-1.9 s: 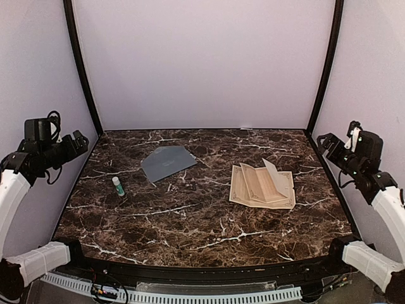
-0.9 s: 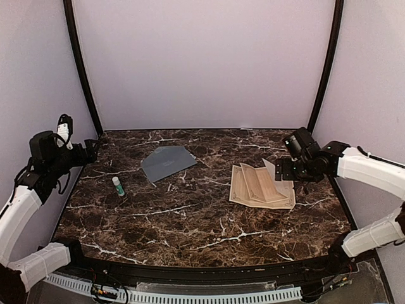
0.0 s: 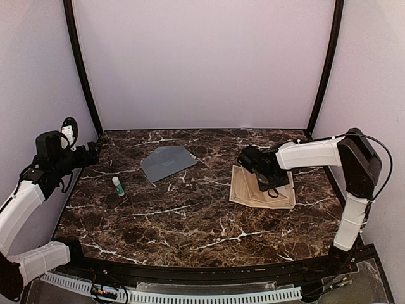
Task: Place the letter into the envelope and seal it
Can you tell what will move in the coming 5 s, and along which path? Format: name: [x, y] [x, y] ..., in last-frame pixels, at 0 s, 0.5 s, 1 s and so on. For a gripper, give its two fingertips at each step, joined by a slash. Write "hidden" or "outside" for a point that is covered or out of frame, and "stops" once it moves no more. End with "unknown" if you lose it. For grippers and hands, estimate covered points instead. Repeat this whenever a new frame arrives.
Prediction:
cream folded letter: [265, 183] [264, 183] [249, 178] [229, 172] [218, 173] [213, 181] [209, 189] [209, 188] [209, 188] [204, 194] [198, 200]
robot's left gripper: [79, 149]/[101, 146] [80, 150]/[101, 147] [95, 141]/[112, 135] [139, 139]/[151, 136] [180, 146]/[196, 152] [189, 151]/[199, 160] [187, 159]/[193, 166] [186, 161]/[191, 167] [190, 168]/[191, 171] [190, 175]/[190, 175] [188, 177]/[188, 177]
robot's right gripper: [271, 182]/[284, 178] [280, 178]/[281, 178] [281, 147]/[281, 147] [247, 149]/[247, 149] [241, 166]/[241, 166] [238, 173]/[238, 173] [237, 172]/[237, 172] [239, 172]/[239, 172] [240, 171]/[240, 171] [240, 165]/[240, 164] [251, 140]/[253, 139]

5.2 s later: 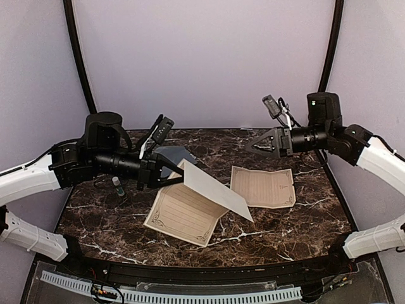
cream folded letter: [196, 202] [197, 206] [196, 211] [196, 214] [196, 214] [196, 213] [195, 213] [193, 211] [190, 209] [187, 208] [180, 199]
robot's left gripper: [188, 177]/[188, 177] [190, 180]/[190, 180] [192, 184]/[192, 184] [192, 183]/[192, 183] [185, 166]/[186, 174] [184, 151]/[190, 159] [194, 166]/[195, 168] [194, 168]/[194, 169] [193, 170]/[193, 170] [184, 163]/[184, 163] [170, 151]/[170, 151]
robot's right gripper: [246, 149]/[249, 147] [235, 176]/[234, 170] [223, 194]/[221, 187] [217, 200]/[215, 197] [215, 196]/[215, 196] [214, 196]/[214, 196] [213, 196]/[213, 196] [209, 193]/[208, 189] [196, 180]/[196, 179] [199, 184]/[199, 184] [206, 194]/[206, 194]

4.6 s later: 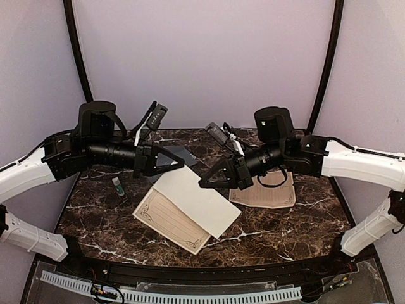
cream folded letter: [187, 208] [179, 198] [171, 188] [164, 182] [171, 199] [177, 213] [179, 214] [188, 201] [201, 174] [195, 168] [189, 163]
robot's left gripper: [183, 162]/[183, 162] [169, 150]/[169, 150] [163, 144]/[163, 144] [160, 142]/[160, 142] [173, 158]/[173, 158] [181, 171]/[181, 171] [183, 169]/[182, 170] [172, 150]/[182, 152] [137, 154]/[155, 148] [153, 154]/[161, 151] [172, 161]/[170, 166]
robot's right gripper: [200, 185]/[200, 185] [207, 195]/[207, 195] [214, 200]/[214, 200] [228, 203]/[228, 202] [215, 186]/[218, 178] [196, 199]/[198, 190] [193, 196]/[193, 196] [201, 184]/[201, 184] [222, 152]/[222, 152] [219, 140]/[219, 140] [210, 147]/[210, 147]

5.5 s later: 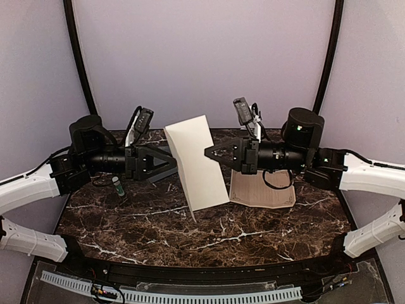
cream folded letter: [196, 165] [195, 165] [195, 163] [196, 163] [195, 163] [195, 166] [196, 165] [200, 185] [208, 205] [212, 214] [213, 217]
robot's left gripper: [177, 160]/[175, 164] [179, 155]/[177, 158] [181, 155]/[179, 156] [180, 154]/[180, 154] [179, 157]/[179, 157] [181, 161]/[180, 161] [181, 163]/[181, 163] [185, 184]/[185, 184] [199, 206]/[199, 206] [201, 211]/[201, 211] [200, 215]/[200, 215]
robot's right gripper: [205, 153]/[205, 153] [204, 152]/[204, 152] [204, 150]/[204, 150] [211, 154]/[211, 153] [210, 157]/[211, 154] [197, 155]/[197, 155] [197, 150]/[197, 150] [206, 157]/[211, 150] [202, 177]/[206, 167] [200, 186]/[202, 177] [205, 181]/[208, 169]

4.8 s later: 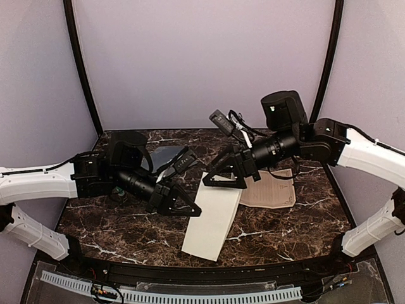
cream folded letter: [212, 216] [214, 219] [215, 217] [217, 218] [218, 218] [217, 216] [218, 211] [221, 200] [224, 194] [230, 175] [231, 171]
robot's left gripper: [200, 213]/[200, 214] [201, 216]/[201, 216] [205, 206]/[204, 212] [209, 195]/[209, 196] [210, 194]/[210, 195] [210, 194]/[210, 194] [209, 194]/[209, 195] [200, 210]/[200, 211] [196, 218]/[196, 219] [193, 228]/[193, 228] [183, 198]/[185, 205]
robot's right gripper: [204, 182]/[207, 170] [202, 183]/[203, 179] [202, 182]/[202, 181] [205, 183]/[205, 183] [207, 186]/[207, 184] [209, 178]/[209, 178] [212, 171]/[212, 171] [219, 160]/[219, 160] [223, 152]/[223, 152] [231, 137]/[231, 137] [233, 137]/[233, 137]

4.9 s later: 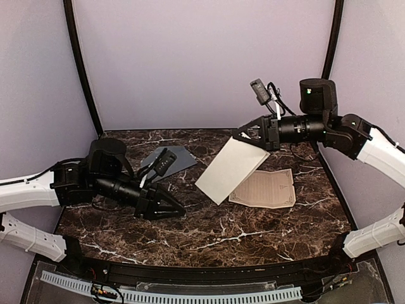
cream folded letter: [232, 168] [223, 192] [218, 196] [213, 189] [206, 166] [210, 164] [214, 164] [239, 151] [244, 156] [243, 160] [238, 163]
robot's left gripper: [183, 207]/[184, 212] [199, 185]/[205, 196] [208, 194]/[209, 197] [207, 190]/[207, 191] [197, 165]/[197, 165] [200, 162]/[200, 162] [203, 164]/[203, 164] [178, 149]/[193, 147] [147, 149]/[160, 144] [144, 152]/[156, 149] [148, 157]/[157, 155]
robot's right gripper: [233, 135]/[233, 135] [222, 156]/[222, 156] [216, 161]/[216, 161] [222, 157]/[225, 151] [239, 153]/[244, 152] [225, 168]/[224, 166] [218, 163]/[218, 163] [242, 148]/[242, 148] [249, 154]/[249, 154] [247, 156]/[247, 156] [242, 161]/[242, 161]

